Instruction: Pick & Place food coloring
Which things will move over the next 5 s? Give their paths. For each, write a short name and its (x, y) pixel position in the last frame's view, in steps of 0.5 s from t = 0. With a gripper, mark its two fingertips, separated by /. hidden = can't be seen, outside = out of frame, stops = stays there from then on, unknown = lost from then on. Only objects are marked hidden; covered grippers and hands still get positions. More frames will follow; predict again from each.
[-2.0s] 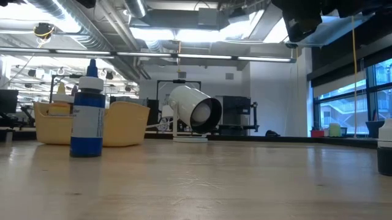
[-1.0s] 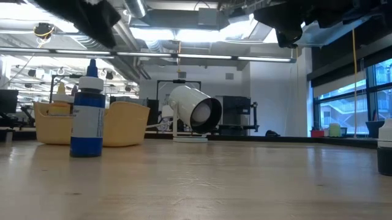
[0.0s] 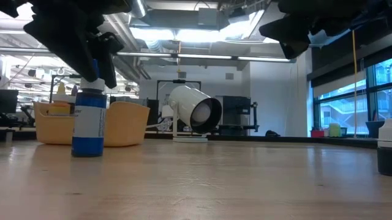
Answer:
large blue food coloring bottle: (90, 114) (90, 114) (90, 114) (98, 88) (102, 62) (83, 93) (82, 108) (82, 110) (79, 116) (76, 118) (75, 119)
robot's left gripper: (114, 87)/(96, 82) (112, 87)/(92, 82) (108, 96)/(88, 93) (106, 93)/(96, 91) (106, 49)/(105, 46) (87, 80)/(88, 79) (84, 94)/(88, 94) (85, 94)/(88, 94) (83, 104)/(86, 104) (78, 106)/(83, 107) (104, 75)/(109, 73)
robot's right gripper: (278, 4)/(260, 27) (280, 10)/(263, 33) (280, 10)/(262, 33) (280, 10)/(262, 33) (280, 12)/(263, 34) (280, 12)/(263, 34) (279, 12)/(261, 33) (279, 12)/(261, 33) (273, 16)/(258, 35) stops

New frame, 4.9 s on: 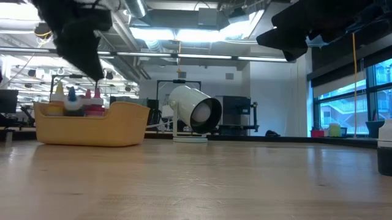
robot's left gripper: (97, 81)/(102, 80) (116, 67)/(117, 61) (116, 67)/(115, 62) (117, 65)/(110, 60) (119, 73)/(112, 71) (120, 105)/(113, 110) (117, 121)/(109, 127) (116, 124)/(110, 128) (116, 125)/(113, 127) (115, 126)/(112, 128) (116, 126)/(108, 131)
robot's right gripper: (272, 19)/(258, 37) (273, 19)/(259, 37) (273, 19)/(259, 37) (274, 20)/(259, 38) (276, 30)/(262, 46) (275, 31)/(261, 47) (275, 32)/(261, 47) (275, 32)/(261, 48) (276, 33)/(262, 49) (277, 38)/(263, 53) (279, 42)/(265, 57)

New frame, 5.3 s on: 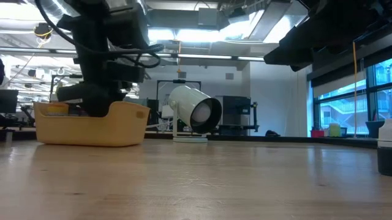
yellow food coloring bottle: (58, 114) (58, 114) (54, 114) (52, 113) (52, 113) (47, 113) (53, 114) stops
robot's left gripper: (117, 128)/(110, 132) (119, 132)/(114, 135) (117, 133)/(115, 134) (117, 131)/(117, 131) (121, 127)/(119, 129) (114, 115)/(107, 119) (114, 114)/(106, 116) (103, 129)/(95, 132) (114, 131)/(107, 135) (113, 136)/(105, 140) (115, 133)/(109, 136)
robot's right gripper: (279, 42)/(265, 57) (279, 43)/(265, 57) (279, 43)/(265, 57) (280, 44)/(265, 58) (280, 44)/(265, 58) (280, 52)/(268, 66) (273, 55)/(264, 67) (273, 56)/(265, 68) (274, 58)/(265, 70) (274, 58)/(265, 70) (276, 61)/(267, 72)

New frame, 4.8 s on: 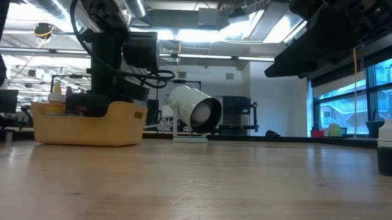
large blue food coloring bottle: hidden (98, 115) (127, 56) (144, 30) (151, 55) (168, 83) (181, 106) (183, 111) (184, 116) stops
robot's left gripper: (111, 139)/(105, 143) (122, 118)/(118, 121) (148, 55)/(148, 50) (159, 6)/outside (172, 45)/(169, 38) (185, 70)/(184, 65) (194, 81)/(195, 78) (194, 84)/(197, 83) (196, 80)/(196, 78) (196, 67)/(197, 64) (181, 48)/(177, 39)
robot's right gripper: (275, 59)/(266, 71) (276, 62)/(267, 73) (277, 64)/(268, 75) (274, 77)/(267, 84) (272, 84)/(267, 91) stops

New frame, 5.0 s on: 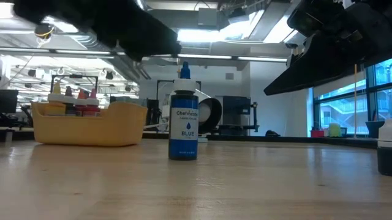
large blue food coloring bottle: (184, 117) (184, 117) (184, 117) (184, 117) (184, 117) (184, 117) (181, 112) (163, 88) (114, 78) (90, 102) (84, 114)
robot's left gripper: (181, 48)/(177, 39) (191, 30)/(186, 17) (193, 20)/(182, 1) (195, 35)/(186, 7) (191, 78)/(185, 65) (191, 93)/(186, 86) (196, 93)/(192, 90) (182, 81)/(183, 77) (118, 52)/(121, 50) (93, 88)/(97, 89) (87, 102)/(92, 103)

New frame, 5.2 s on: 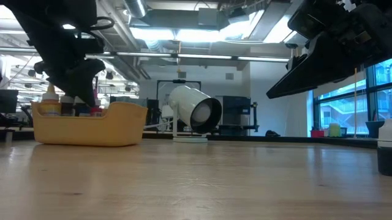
small dark bottle with white cap: (390, 145) (390, 145) (390, 145) (390, 145) (390, 145) (348, 123) (295, 95) (236, 75) (149, 87) (128, 129) (118, 142)
robot's left gripper: (85, 102)/(93, 105) (86, 100)/(96, 103) (104, 81)/(113, 83) (161, 45)/(167, 33) (172, 10)/outside (171, 22)/(170, 4) (171, 22)/(170, 5) outside outside outside outside
robot's right gripper: (276, 87)/(268, 92) (276, 87)/(268, 93) (276, 86)/(268, 92) (367, 27)/(324, 51) outside/(350, 100) outside/(358, 134) (383, 137)/(372, 136) (234, 58)/(233, 60) (147, 68)/(148, 70) (133, 122)/(135, 122) (133, 123)/(136, 123)

